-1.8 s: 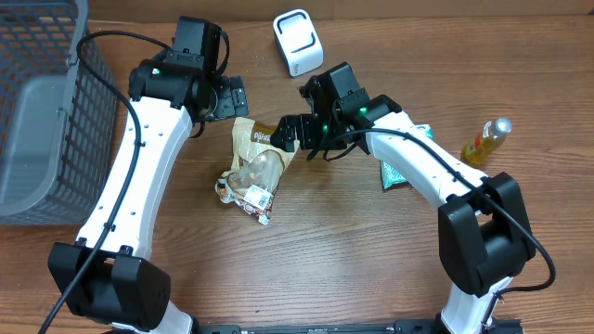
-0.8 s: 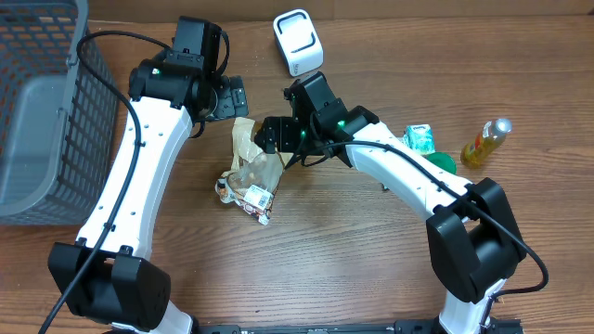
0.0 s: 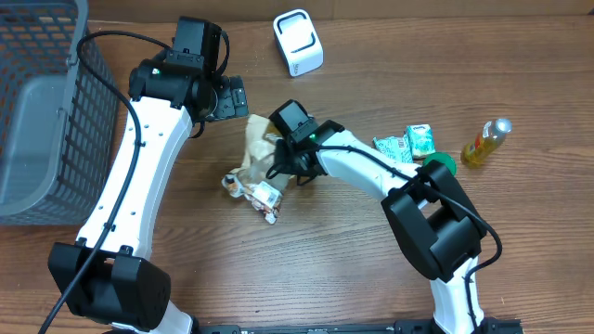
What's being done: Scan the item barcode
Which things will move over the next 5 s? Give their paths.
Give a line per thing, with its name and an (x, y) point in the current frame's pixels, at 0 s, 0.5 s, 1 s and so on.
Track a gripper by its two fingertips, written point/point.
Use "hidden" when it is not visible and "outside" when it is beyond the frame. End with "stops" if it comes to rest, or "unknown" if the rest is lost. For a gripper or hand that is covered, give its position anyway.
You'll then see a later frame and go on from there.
beige snack pouch: (264, 166) (294, 159) (297, 158) (300, 157) (298, 157) stops
robot's right gripper: (286, 165)/(295, 166) (316, 159)/(332, 162) (320, 171)/(320, 171) (282, 200)/(283, 200) (276, 177)/(289, 176) (318, 129)/(347, 121) (304, 157)/(328, 148) (291, 170)/(312, 162) (313, 138)/(344, 128) (312, 134)/(343, 123) (312, 145)/(341, 135)

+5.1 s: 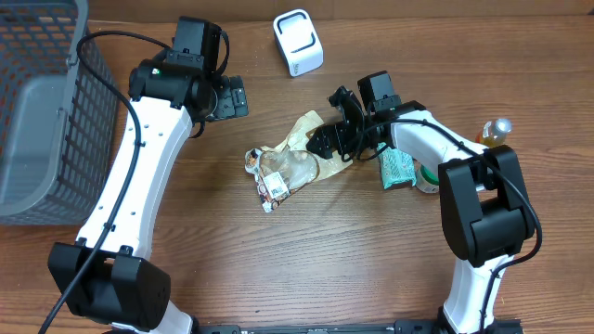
beige snack pouch: (296, 161) (285, 168) (274, 176) (264, 182) (262, 184) (264, 184) (277, 181) stops
robot's right gripper: (310, 150)/(338, 141) (293, 176)/(317, 174) (290, 153)/(318, 148) (272, 167)/(301, 156) (277, 167)/(295, 160) (283, 170)/(286, 169) (298, 164)/(298, 164) (295, 168)/(295, 168) stops

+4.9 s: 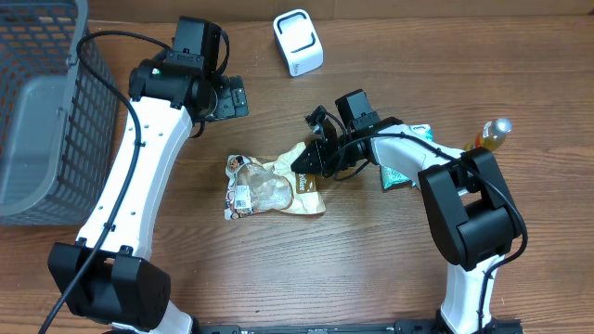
beige snack pouch: (274, 184) (274, 184) (275, 181) (279, 180) (280, 180) (280, 180) (280, 180) (280, 180) (292, 181) hidden hidden
robot's right gripper: (294, 168)/(294, 168) (295, 168)/(295, 168) (295, 166)/(295, 166) (296, 163)/(296, 163) (296, 161)/(296, 161) (297, 162)/(297, 162) (297, 162)/(297, 162) (297, 162)/(297, 162) (302, 166)/(302, 166) (304, 103)/(304, 103) (315, 9)/(315, 9)

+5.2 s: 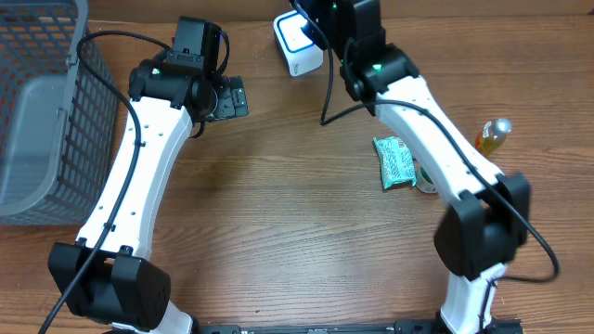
beige snack pouch: hidden hidden hidden hidden (288, 24) (303, 83) (318, 142) (298, 172) (290, 177) stops
robot's right gripper: outside (306, 8)/(306, 8) outside (287, 8)/(287, 8) outside (299, 44)/(299, 44) (317, 127)/(317, 127) (327, 149)/(327, 149) (318, 148)/(328, 146) (316, 161)/(323, 161) (298, 168)/(298, 168)

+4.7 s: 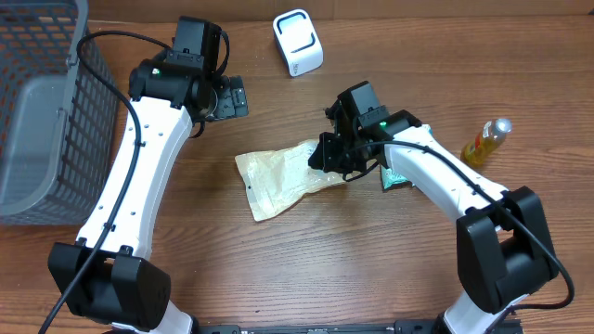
robot's left gripper: (186, 111)/(235, 103) (186, 111)/(235, 103) (186, 111)/(235, 103) (186, 111)/(235, 103) (186, 111)/(235, 103) (186, 111)/(235, 103) (186, 111)/(235, 103) (186, 111)/(235, 103) (186, 111)/(235, 103) (185, 111)/(235, 102) (136, 102)/(195, 86)
robot's right gripper: (311, 164)/(316, 165) (294, 173)/(294, 173) (301, 176)/(301, 176) (344, 114)/(375, 117) (369, 104)/(411, 113) stops

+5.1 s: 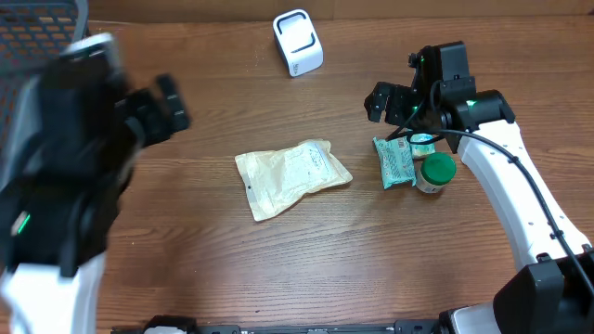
robot's left gripper: (105, 109)/(167, 87) (29, 158)/(100, 126) (95, 207)/(152, 181) (125, 251)/(181, 234) (125, 251)/(181, 234) (127, 249)/(182, 232) (134, 193)/(186, 178) (125, 172)/(177, 162) (107, 189)/(161, 185) (128, 183)/(179, 182) (152, 181)/(199, 183)

